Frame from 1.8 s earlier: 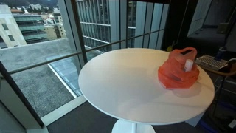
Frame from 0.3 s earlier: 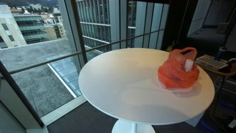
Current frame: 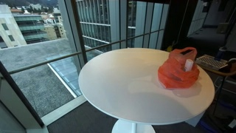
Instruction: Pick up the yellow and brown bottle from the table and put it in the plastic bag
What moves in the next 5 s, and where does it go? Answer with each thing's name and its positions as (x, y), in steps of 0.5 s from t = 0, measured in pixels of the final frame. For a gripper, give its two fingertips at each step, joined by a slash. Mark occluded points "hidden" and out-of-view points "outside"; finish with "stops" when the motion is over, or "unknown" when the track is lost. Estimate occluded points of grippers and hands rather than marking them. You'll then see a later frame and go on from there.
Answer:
black robot gripper: outside (200, 9)/(214, 6) (195, 17)/(210, 15) (191, 26)/(207, 25) (190, 37)/(205, 35) (188, 46)/(204, 46) (186, 54)/(202, 54) (183, 59)/(199, 60) (182, 61)/(195, 63) (182, 59)/(192, 60) (182, 54)/(190, 55)

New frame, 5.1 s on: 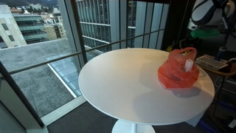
yellow and brown bottle: (186, 54) (185, 40) (185, 35) (188, 43) (190, 48) (191, 52) (186, 55) (182, 61) (183, 65) (185, 67) (185, 69)
black robot gripper: (182, 54)/(190, 54) (181, 39)/(189, 40) (181, 34)/(189, 34) (184, 41)/(192, 41) (185, 47)/(194, 47) (186, 51)/(195, 51) (181, 54)/(190, 54) (177, 59)/(185, 59) (178, 62)/(186, 63) (179, 65)/(187, 66) (175, 65)/(190, 67)

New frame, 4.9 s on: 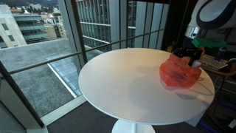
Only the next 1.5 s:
black robot gripper: (175, 66)/(190, 67) (174, 61)/(189, 62) (176, 56)/(191, 57) (180, 50)/(195, 51)

